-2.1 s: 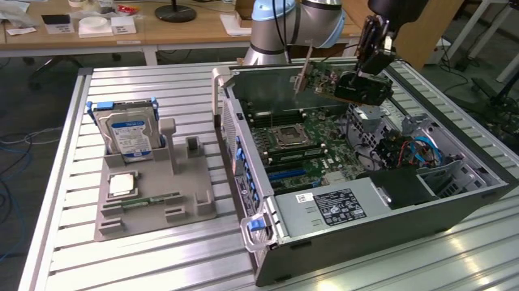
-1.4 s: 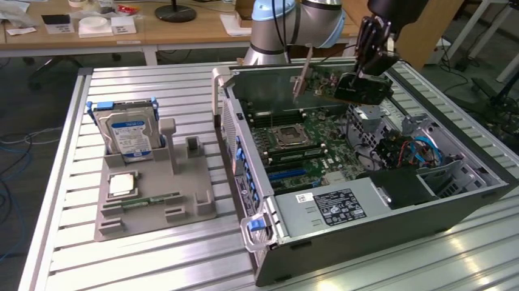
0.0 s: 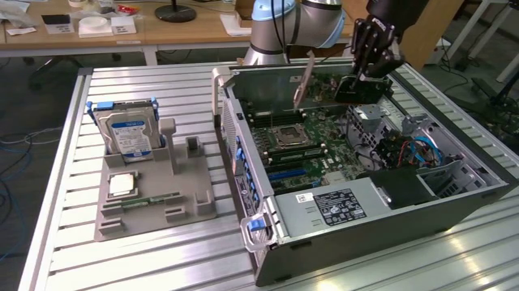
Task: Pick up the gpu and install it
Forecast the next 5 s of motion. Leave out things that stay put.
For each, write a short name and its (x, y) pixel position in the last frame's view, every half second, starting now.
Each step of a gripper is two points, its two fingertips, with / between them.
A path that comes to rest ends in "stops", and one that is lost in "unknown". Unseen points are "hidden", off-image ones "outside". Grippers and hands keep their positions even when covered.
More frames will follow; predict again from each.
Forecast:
graphics card: (341, 87) (341, 88) (341, 90) (341, 91) (340, 93) (339, 96) (339, 99) (337, 102) (335, 106) (334, 108) (333, 110)
gripper: (352, 83)/(355, 88) (352, 83)/(355, 89) (352, 83)/(355, 89) (352, 85)/(356, 90) (353, 86)/(356, 92) (354, 89)/(357, 95) (352, 92)/(356, 98) (349, 95)/(353, 101) (347, 98)/(351, 104) (346, 101)/(350, 107) (345, 103)/(349, 109)

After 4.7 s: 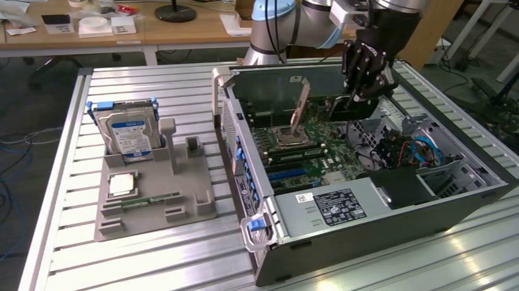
graphics card: (333, 109) (333, 110) (333, 111) (332, 112) (332, 114) (331, 115) (330, 117) stops
gripper: (345, 102)/(349, 108) (345, 104)/(349, 110) (345, 105)/(349, 111) (345, 105)/(349, 111) (344, 106)/(348, 112) (343, 109)/(347, 115) (342, 109)/(346, 116) stops

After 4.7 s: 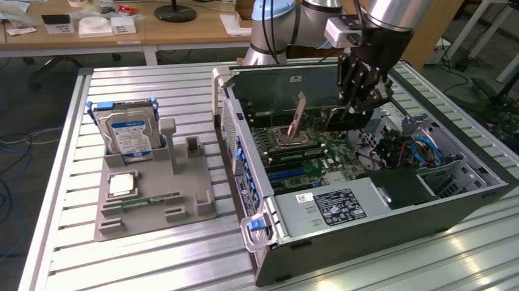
graphics card: (328, 120) (328, 120) (328, 121) (328, 121) (327, 122) (326, 123) (325, 125) (323, 126) (321, 128) stops
gripper: (341, 112)/(345, 118) (340, 113)/(344, 119) (340, 113)/(344, 119) (340, 114)/(344, 120) (339, 115)/(343, 121) (338, 116)/(342, 122) (337, 117)/(341, 123) (334, 118)/(338, 124) stops

